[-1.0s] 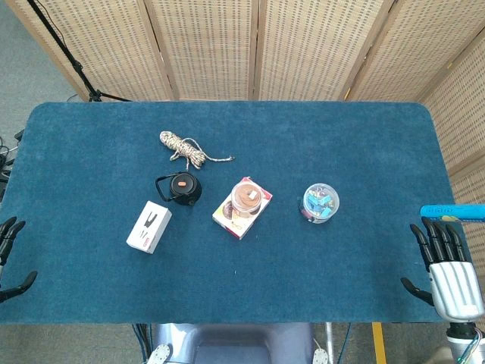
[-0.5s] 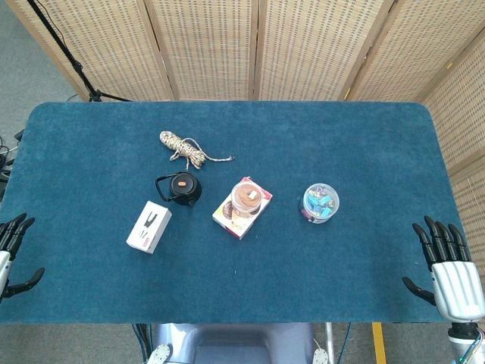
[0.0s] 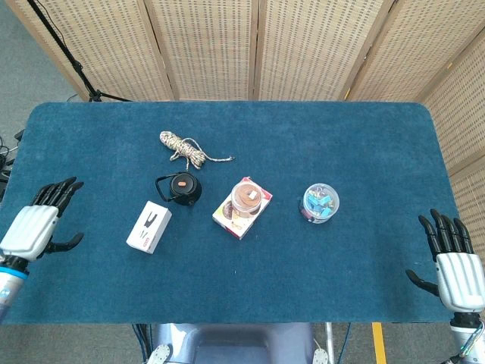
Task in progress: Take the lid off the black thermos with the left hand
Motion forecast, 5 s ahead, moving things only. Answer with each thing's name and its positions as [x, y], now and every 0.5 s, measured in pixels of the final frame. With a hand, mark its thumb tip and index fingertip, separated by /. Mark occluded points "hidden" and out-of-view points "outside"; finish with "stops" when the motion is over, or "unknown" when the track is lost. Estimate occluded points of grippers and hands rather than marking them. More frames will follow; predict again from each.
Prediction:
round black lid with orange knob: [182, 184] [182, 184] [182, 184] [182, 184] [182, 184] [182, 184] [182, 184] [181, 182] [178, 175] [142, 174] [147, 184]
left robot hand: [83, 234]/[83, 183] [123, 208]/[127, 169] [160, 200]/[166, 171] [172, 197]/[175, 172] [176, 193]/[180, 172] [179, 189]/[182, 176] [181, 187]/[183, 178] [180, 186]/[182, 177] [176, 180]/[179, 169] [140, 180]/[142, 169] [145, 190]/[148, 178]
right robot hand: [406, 271]/[420, 216] [413, 264]/[429, 209] [419, 261]/[438, 206] [420, 261]/[439, 206] [421, 261]/[441, 206] [422, 261]/[442, 206] [424, 261]/[443, 206] [424, 261]/[444, 206] [421, 262]/[442, 207] [418, 264]/[437, 209] [418, 262]/[436, 208]

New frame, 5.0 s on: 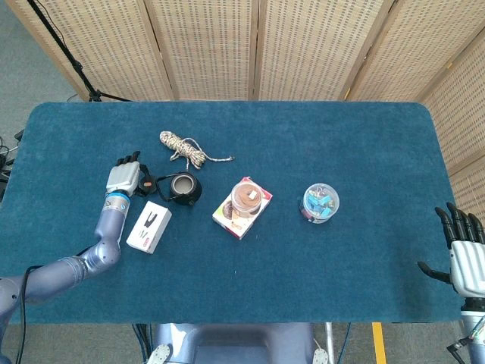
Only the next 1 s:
left robot hand: [145, 190]/[148, 178] [144, 196]/[140, 149] [99, 212]/[89, 158]
right robot hand: [418, 262]/[436, 208] [414, 265]/[430, 210] [410, 265]/[424, 211]

